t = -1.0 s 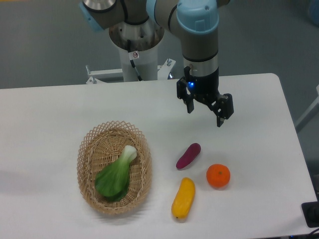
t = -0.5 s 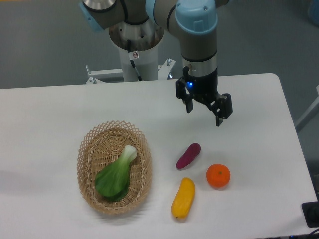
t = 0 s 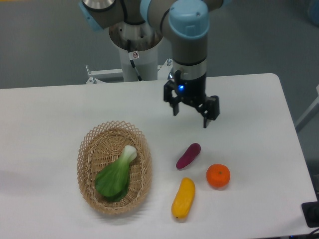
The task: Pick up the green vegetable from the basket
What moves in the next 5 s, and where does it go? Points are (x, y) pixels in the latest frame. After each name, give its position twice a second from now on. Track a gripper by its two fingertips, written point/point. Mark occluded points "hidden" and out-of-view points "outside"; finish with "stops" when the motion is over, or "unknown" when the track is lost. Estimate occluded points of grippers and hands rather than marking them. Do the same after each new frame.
green bok choy: (115, 175) (115, 175) (115, 175) (115, 175) (115, 175) (115, 175) (113, 176) (113, 178) (125, 175) (160, 161) (195, 145)
gripper: (205, 125)/(177, 113) (171, 136)/(143, 127) (139, 150)/(113, 141) (134, 156)/(110, 145) (136, 160)/(113, 149) (136, 162)/(115, 151) (129, 160)/(120, 156) (128, 160)/(122, 157) (133, 160)/(127, 157) (167, 150)/(160, 147) (215, 128)/(208, 124)

